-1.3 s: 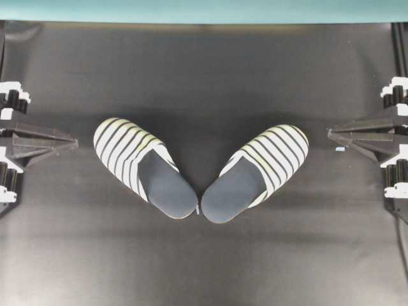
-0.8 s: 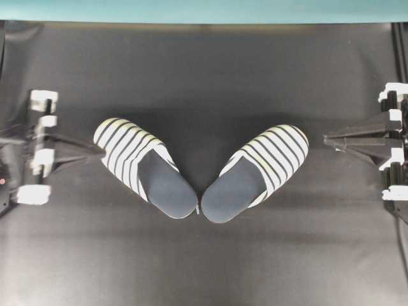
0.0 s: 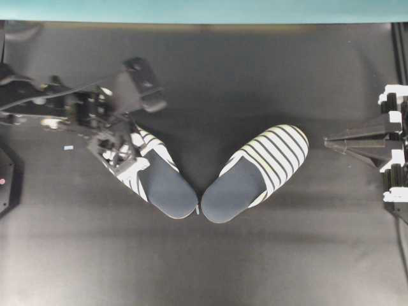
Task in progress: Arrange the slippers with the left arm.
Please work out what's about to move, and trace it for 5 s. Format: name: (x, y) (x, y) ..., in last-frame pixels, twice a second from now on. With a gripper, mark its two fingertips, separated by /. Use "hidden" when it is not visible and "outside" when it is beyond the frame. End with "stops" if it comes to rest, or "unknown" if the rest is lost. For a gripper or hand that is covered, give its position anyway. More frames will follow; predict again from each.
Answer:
striped slipper: (144, 168) (144, 168) (144, 168) (152, 163) (161, 157) (169, 160) (173, 168) (173, 165) (174, 161) stops
left gripper: (121, 133)/(138, 157) (127, 139)/(139, 157) (133, 145)/(141, 157) (143, 139)/(148, 148) (154, 129)/(156, 137) (164, 132)/(165, 139) (170, 145)/(171, 152) (170, 142)/(172, 150) (170, 137)/(172, 146) (172, 128)/(173, 149) (205, 146)/(194, 170)

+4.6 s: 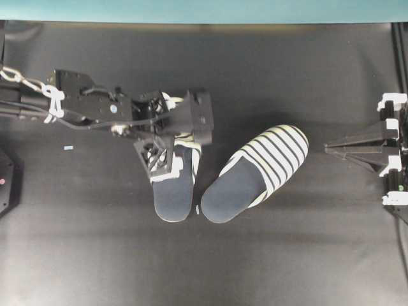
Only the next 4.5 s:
striped slipper: (256, 173) (256, 173) (256, 173) (255, 174) (247, 137) (239, 135) (232, 144) (225, 154) (229, 150) (228, 166)
left gripper: (173, 126)/(173, 150) (211, 150)/(198, 175) (241, 153)/(234, 162) (249, 152)/(245, 159) (238, 115)/(238, 122) (232, 114)/(233, 121) (227, 125)/(228, 132) (223, 136)/(224, 143) (223, 130)/(224, 147) (221, 150)/(218, 171)

